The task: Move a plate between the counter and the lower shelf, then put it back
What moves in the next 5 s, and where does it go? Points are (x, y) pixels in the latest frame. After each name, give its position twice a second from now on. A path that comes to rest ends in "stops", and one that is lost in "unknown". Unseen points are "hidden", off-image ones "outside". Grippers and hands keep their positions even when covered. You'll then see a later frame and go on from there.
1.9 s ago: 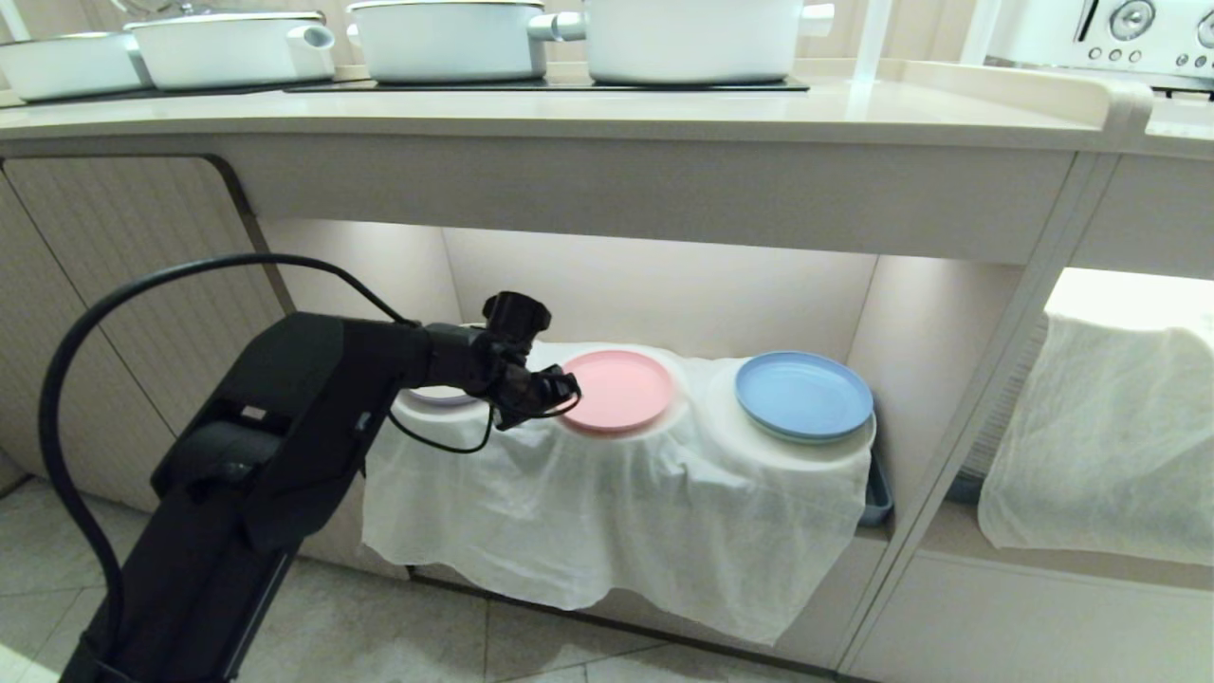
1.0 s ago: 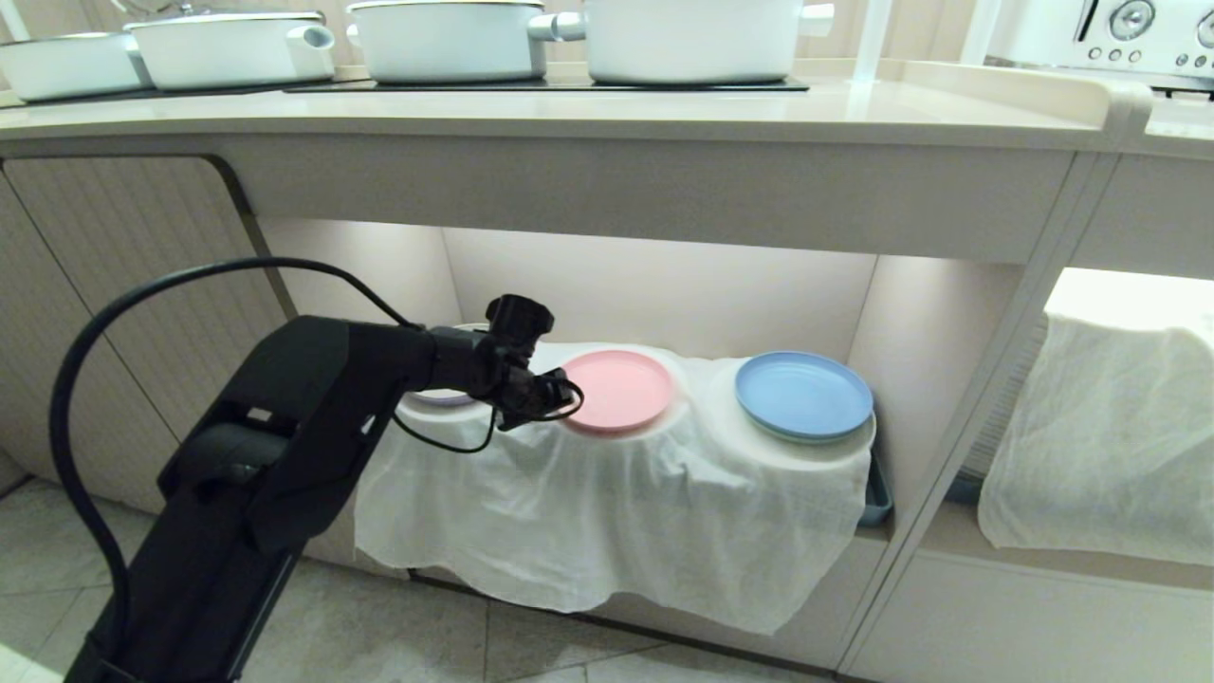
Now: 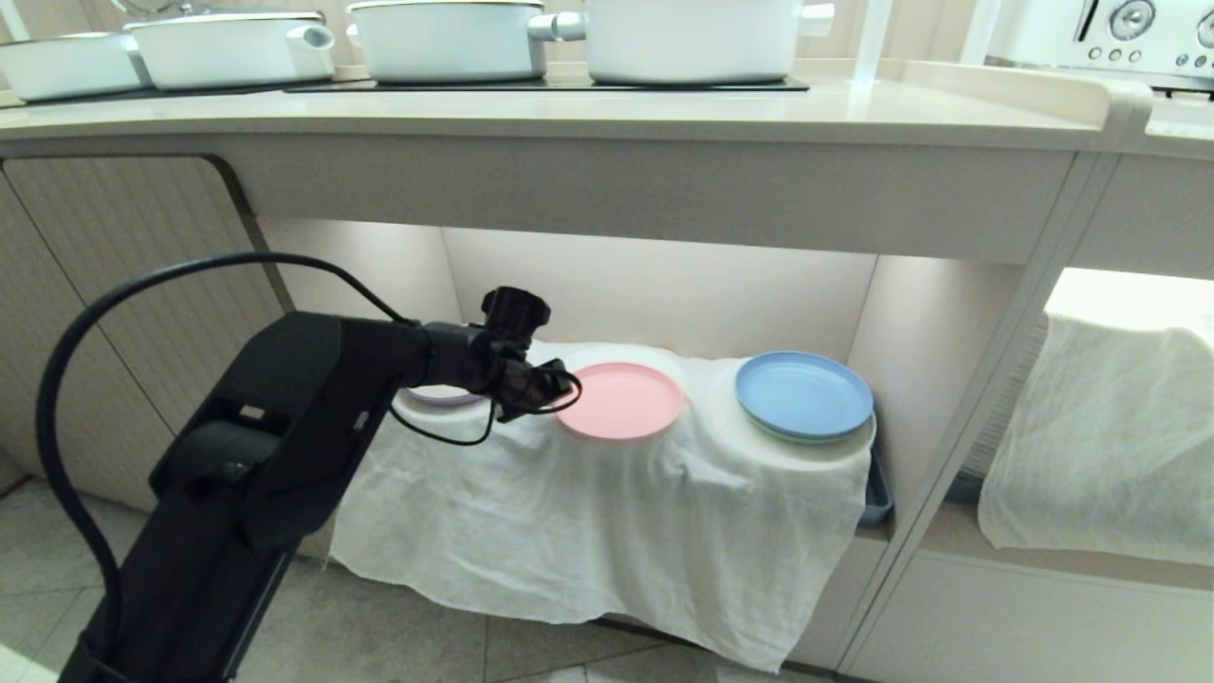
pink plate: (618, 400) (606, 389) (596, 391) (591, 389) (586, 398) (581, 409) (575, 420) (566, 444) (553, 477) (514, 495) (481, 514)
robot's left gripper: (546, 397) (533, 388) (526, 393) (520, 395) (511, 401) (504, 413) (496, 417) (476, 442) (452, 477) (397, 503) (341, 518)

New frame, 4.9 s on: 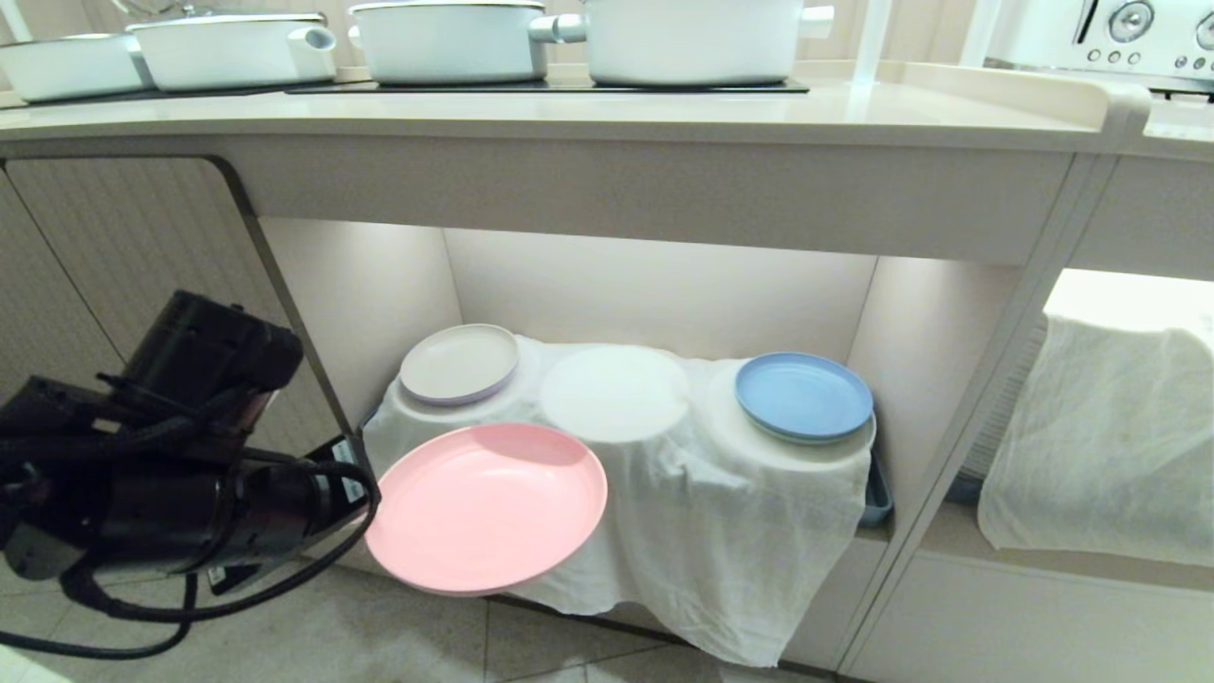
pink plate: (486, 508) (448, 551) (433, 558) (436, 558) (441, 558) (443, 557) (444, 555) (446, 551) (447, 548) (450, 543) (451, 537)
robot's left gripper: (348, 516) (291, 565) (263, 573) (268, 572) (271, 571) (272, 570) (273, 566) (275, 565) (278, 561) (283, 550) (283, 549)

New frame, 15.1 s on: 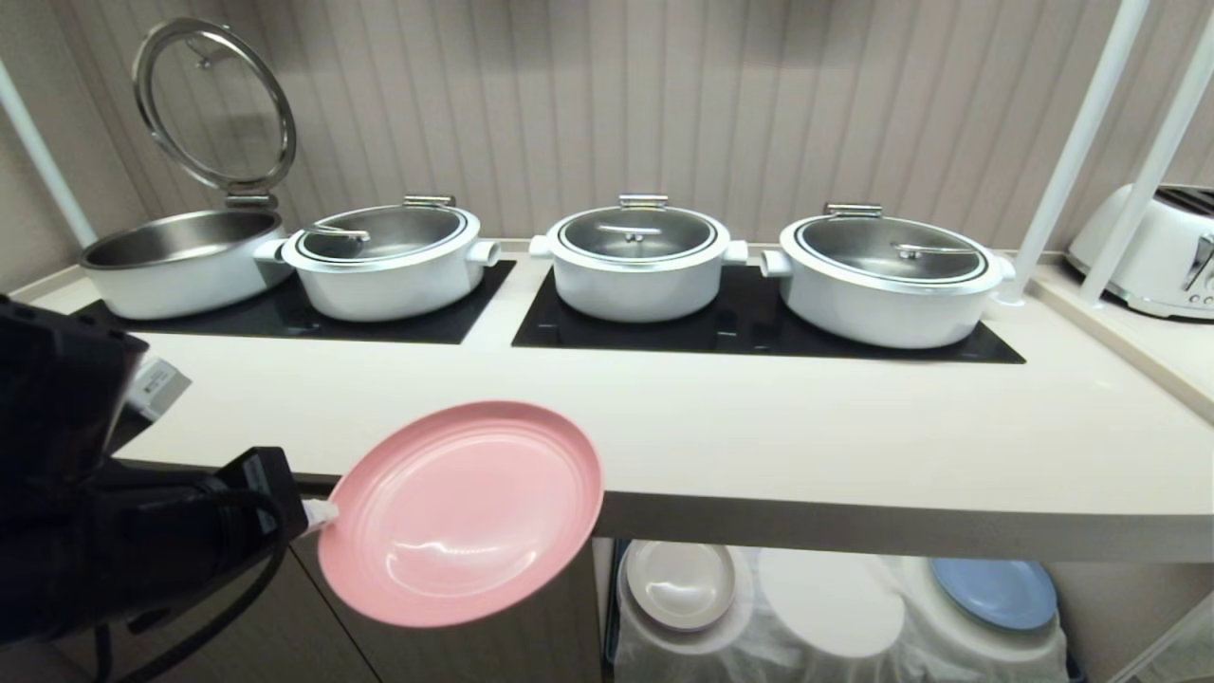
pink plate: (461, 514) (462, 503) (480, 478) (555, 403) (601, 365) (608, 368) (608, 374) (608, 379) stops
robot's left gripper: (298, 524) (297, 515) (324, 488) (430, 402) (501, 362) (524, 363) (523, 377) (524, 384) (527, 388) (528, 389) (528, 368)

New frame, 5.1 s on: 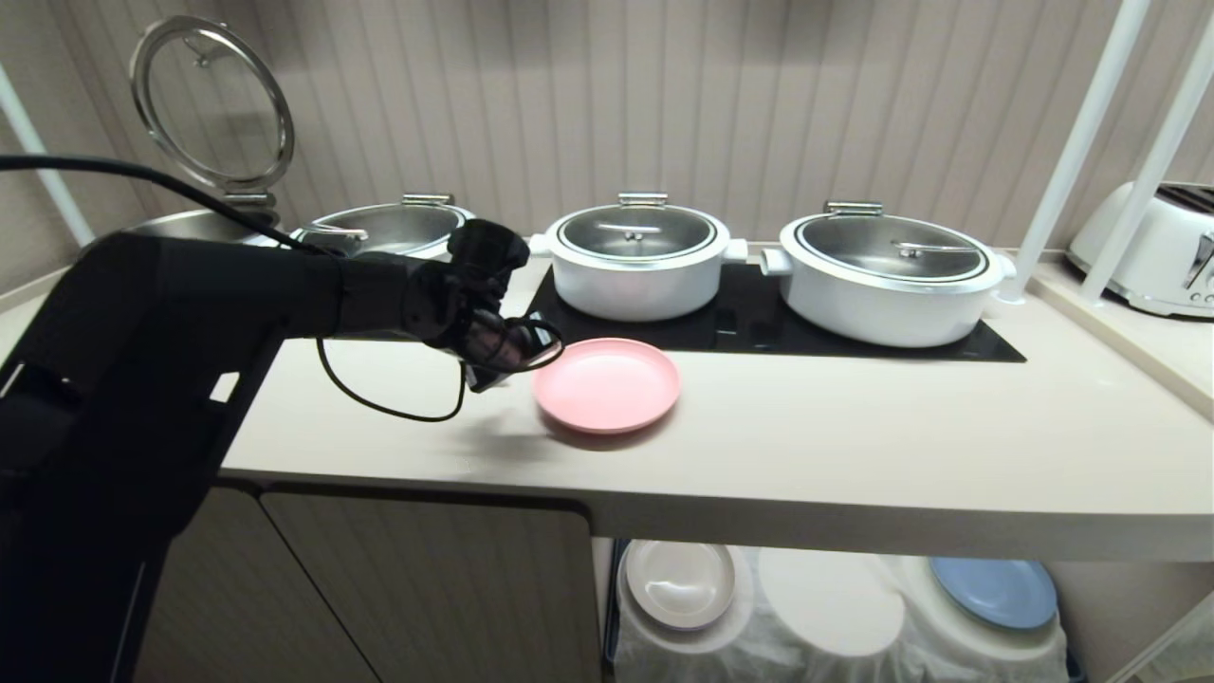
robot's left gripper: (526, 363) (503, 364) (458, 380) (382, 361) (254, 318) (116, 291) (97, 463) outside outside outside outside

